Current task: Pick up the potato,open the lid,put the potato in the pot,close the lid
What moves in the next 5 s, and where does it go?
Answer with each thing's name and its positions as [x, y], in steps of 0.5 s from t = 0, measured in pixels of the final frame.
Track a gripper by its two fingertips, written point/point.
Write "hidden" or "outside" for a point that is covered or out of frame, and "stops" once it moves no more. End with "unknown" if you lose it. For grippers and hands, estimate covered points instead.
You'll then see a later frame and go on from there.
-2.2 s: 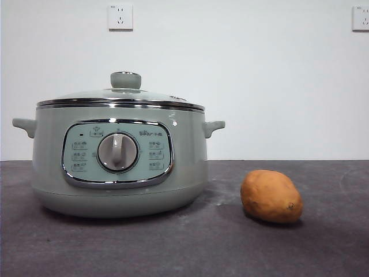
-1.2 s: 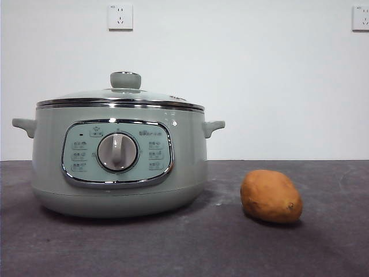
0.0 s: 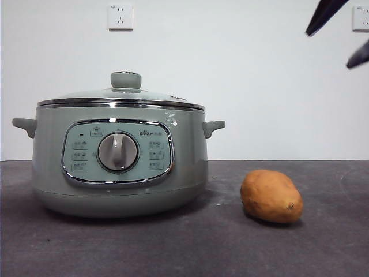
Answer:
orange-brown potato: [272, 197] [272, 197] [272, 197] [300, 150] [328, 90] [336, 91] [336, 91] [288, 45] [209, 69] [134, 119] hidden
left gripper: outside outside outside outside [70, 46]/[94, 24] [109, 73]/[140, 65] [111, 85]/[140, 83] outside outside outside outside
right gripper: [308, 34]/[348, 66] [244, 129]/[309, 145] [240, 196]/[301, 198] [265, 153]/[325, 148] [290, 93]/[357, 90] [298, 95]/[362, 89] [298, 95]/[362, 89] [254, 43]/[316, 50] [182, 66]/[233, 75] [112, 124]/[151, 128] [102, 154]/[149, 161]

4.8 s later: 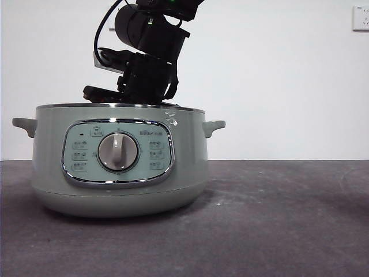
glass pot lid with knob: hidden hidden hidden [107, 38] [124, 71] [121, 88] [119, 95] stops
left gripper: outside outside outside outside [116, 52]/[146, 55] [111, 76]/[141, 77] [107, 86]/[139, 85] [86, 68]/[135, 65] outside outside [17, 57]/[20, 51]
right gripper: [108, 155]/[146, 160] [95, 154]/[153, 162] outside outside outside outside outside outside outside outside [313, 44]/[318, 50]

